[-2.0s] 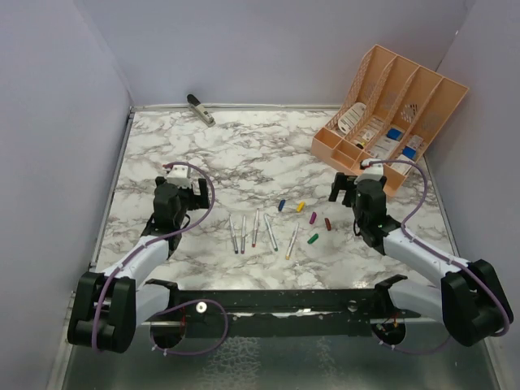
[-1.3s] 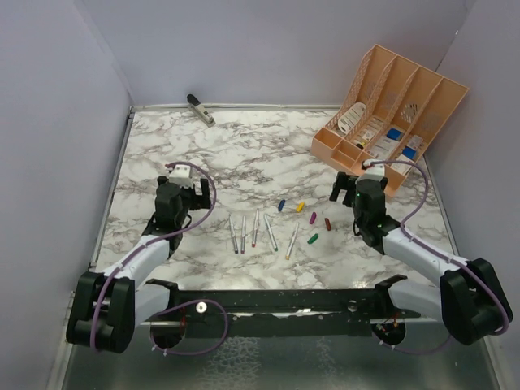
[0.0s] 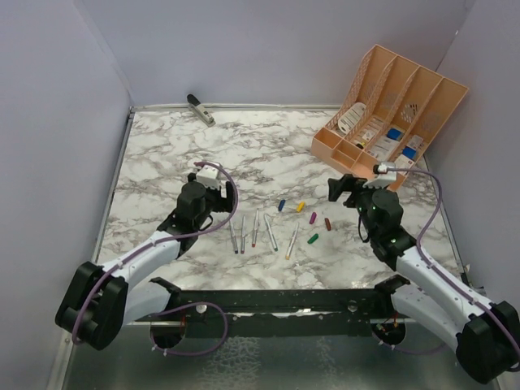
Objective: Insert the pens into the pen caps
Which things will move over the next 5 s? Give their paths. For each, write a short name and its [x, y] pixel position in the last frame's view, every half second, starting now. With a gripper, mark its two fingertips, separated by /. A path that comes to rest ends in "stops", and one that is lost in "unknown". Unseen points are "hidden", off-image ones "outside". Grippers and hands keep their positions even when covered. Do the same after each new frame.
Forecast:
robot's left gripper: [214, 186]/[235, 191] [218, 199]/[228, 200] [220, 224]/[226, 224] [227, 234]/[235, 235] [231, 234]/[237, 234] [225, 242]/[232, 242] [227, 238]/[234, 238] stops
robot's right gripper: [331, 179]/[358, 181] [329, 176]/[356, 179] [332, 177]/[360, 181] [332, 176]/[359, 180] [332, 175]/[360, 179] [333, 174]/[361, 178] [337, 172]/[365, 176] [342, 171]/[370, 175] [347, 169]/[376, 173] [349, 168]/[377, 173] [355, 166]/[384, 172]

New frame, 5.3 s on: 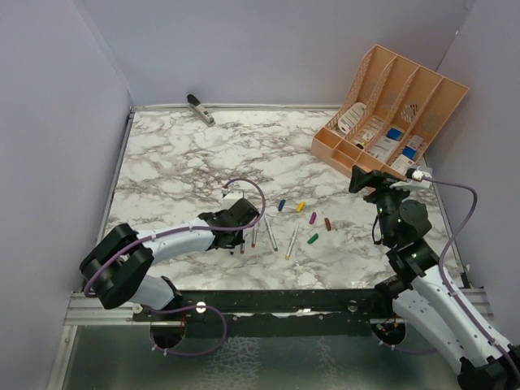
white pen with blue tip: [234, 235] [233, 235] hidden hidden hidden hidden hidden hidden hidden [244, 210] [258, 207]
blue pen cap: [281, 206] [281, 206] [281, 206] [281, 206] hidden hidden hidden hidden hidden hidden [286, 165]
robot's left gripper: [233, 239]/[235, 239] [233, 237]/[235, 237] [226, 236]/[228, 237] [228, 220]/[230, 221] [231, 215]/[233, 216] [235, 217]/[237, 218] [236, 218]/[238, 218] [236, 218]/[238, 218] [237, 216]/[239, 217] [241, 215]/[243, 216] [258, 212]/[259, 213]
robot's right gripper: [356, 165]/[385, 172] [343, 165]/[373, 170] [320, 174]/[347, 175] [288, 192]/[303, 189] [270, 196]/[284, 194] [278, 201]/[291, 201] [278, 203]/[290, 203] [282, 203]/[286, 203] [284, 203]/[286, 203] [280, 190]/[283, 190] [283, 166]/[286, 165]

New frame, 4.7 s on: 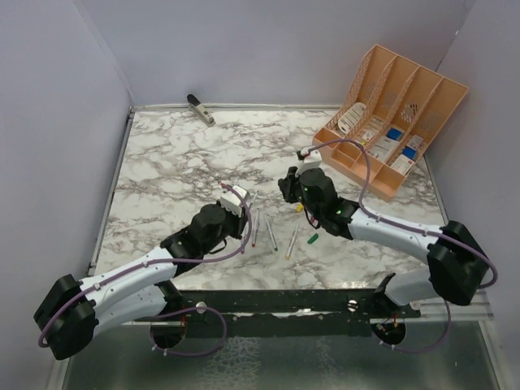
white pen with blue tip: [249, 209] [266, 205] [274, 199] [276, 198] [277, 198] [277, 198] [275, 199] stops
blue pen cap: hidden [286, 165] [292, 163] [289, 166] [287, 168] [285, 169] [283, 171] [282, 173] [281, 174] [279, 174] [276, 177]
robot's left gripper: [248, 214]/[250, 215] [266, 210]/[267, 212] [274, 203]/[275, 204] [277, 202]/[279, 203] [278, 201]/[279, 203] [277, 202]/[278, 203] [276, 203]/[277, 204] [273, 200]/[274, 202] [275, 197]/[276, 198] [275, 194]/[276, 195] [273, 192]/[274, 193]
robot's right gripper: [280, 182]/[283, 182] [285, 164]/[287, 163] [292, 162]/[294, 160] [289, 165]/[291, 164] [287, 167]/[288, 166] [286, 168]/[288, 166] [283, 169]/[285, 168] [283, 172]/[284, 170] [279, 173]/[281, 172] stops

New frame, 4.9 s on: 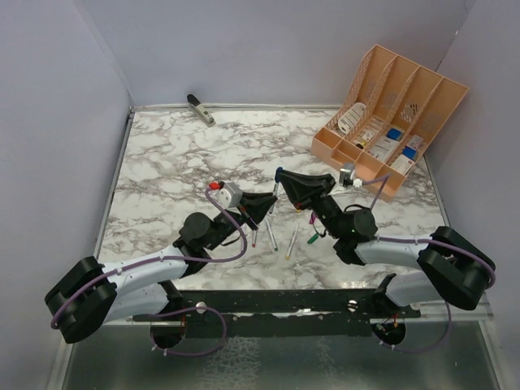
white pen with blue tip: [274, 194] [269, 206] [268, 213] [275, 191] [278, 184] [275, 188] [274, 189] [269, 176] [244, 146] [227, 177] [223, 179]
blue pen cap: [278, 174] [271, 185] [267, 193] [277, 171] [280, 164] [278, 169] [278, 170] [275, 156] hidden hidden hidden
robot's left gripper: [274, 192]/[275, 194] [270, 185]/[271, 186] [253, 166]/[253, 166] [251, 180]/[264, 191] [267, 185]/[281, 202] [279, 187]/[284, 194] [280, 187]/[281, 189] [271, 174]/[273, 176] [241, 170]/[243, 170] [228, 181]/[230, 181] [218, 179]/[237, 180]
robot's right gripper: [277, 174]/[279, 173] [270, 185]/[272, 184] [267, 192]/[269, 191] [280, 160]/[282, 158] [280, 162]/[282, 161] [277, 168]/[279, 166] [277, 168]/[279, 167] [271, 174]/[291, 160] [275, 155]/[306, 152] [279, 169]/[309, 167] [279, 174]/[309, 173]

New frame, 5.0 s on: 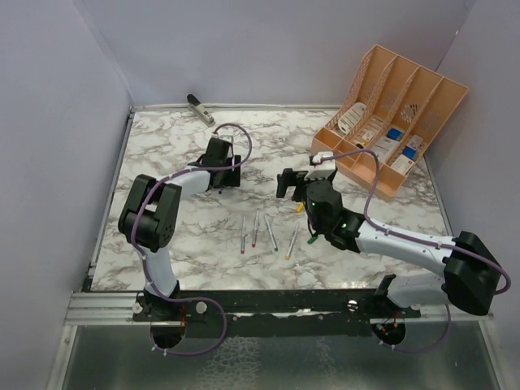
robot's left gripper: [218, 179]/[237, 180] [208, 181]/[230, 181] [237, 211]/[239, 211] [242, 220]/[246, 221] [238, 231]/[245, 232] [240, 232]/[248, 233] [241, 234]/[248, 235] [241, 235]/[247, 236] [243, 235]/[249, 236] stops
robot's right gripper: [279, 174]/[309, 172] [293, 172]/[320, 175] [308, 187]/[321, 190] [314, 192]/[323, 195] [313, 195]/[321, 197] [311, 195]/[319, 197] [312, 194]/[319, 195] [312, 193]/[320, 195] [314, 192]/[321, 194] [314, 191]/[321, 193] [314, 200]/[320, 202]

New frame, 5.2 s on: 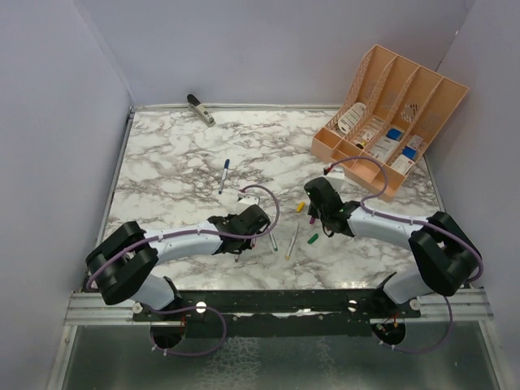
white pen with purple tip: [243, 242] [243, 239] [249, 223] [257, 204] [260, 202] hidden [276, 215] [282, 211] [283, 208] stops
purple pen cap: [313, 218] [313, 218] hidden hidden hidden hidden [300, 175] stops
robot's left gripper: [243, 240]/[243, 240] [240, 237]/[240, 237] [245, 228]/[245, 228] [249, 222]/[249, 222] [254, 217]/[254, 217] [266, 216]/[266, 216] [280, 215]/[280, 215] [283, 213]/[283, 213] [285, 208]/[285, 208] stops
robot's right gripper: [313, 205]/[319, 206] [311, 209]/[319, 211] [310, 213]/[317, 215] [308, 215]/[316, 216] [312, 214]/[313, 215] [307, 184]/[308, 184] [298, 171]/[299, 170] [297, 174]/[298, 174] stops

